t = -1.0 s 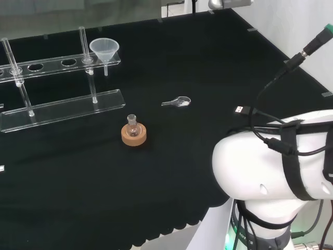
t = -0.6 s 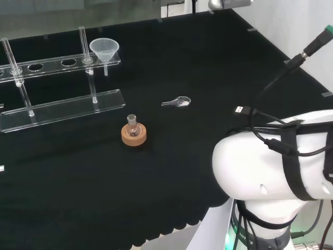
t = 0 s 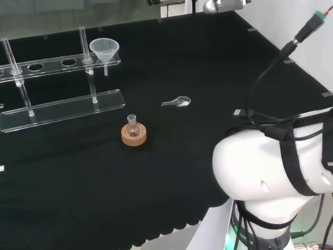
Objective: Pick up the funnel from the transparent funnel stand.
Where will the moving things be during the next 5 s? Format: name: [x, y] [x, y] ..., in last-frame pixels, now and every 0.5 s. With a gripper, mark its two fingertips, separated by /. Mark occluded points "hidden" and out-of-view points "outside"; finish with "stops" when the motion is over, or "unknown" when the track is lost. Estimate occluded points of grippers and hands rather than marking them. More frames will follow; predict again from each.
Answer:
robot gripper: [149, 2]/[151, 0] [142, 8]/[142, 0] [133, 9]/[132, 0] [130, 12]/[127, 0] [126, 14]/[123, 0] [121, 17]/[116, 0] [109, 25]/[103, 0] [99, 34]/[94, 2] [95, 44]/[89, 12] [94, 50]/[88, 21] [97, 55]/[91, 26]

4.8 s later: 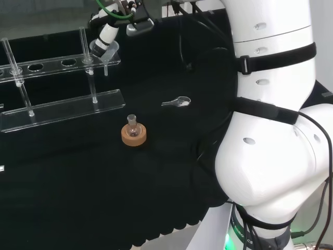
translucent plastic funnel: [105, 51] [105, 51] [105, 51] [105, 51] [105, 51] [105, 51] [104, 51] [103, 49] [104, 43] [105, 34] [106, 23]
robot gripper: [96, 54]/[90, 24] [99, 57]/[93, 28] [98, 60]/[92, 30] [101, 63]/[93, 34] [104, 62]/[95, 36] [105, 61]/[97, 35] [104, 61]/[98, 35] [104, 60]/[98, 34] [104, 58]/[99, 27] [105, 48]/[102, 18] [107, 38]/[103, 9]

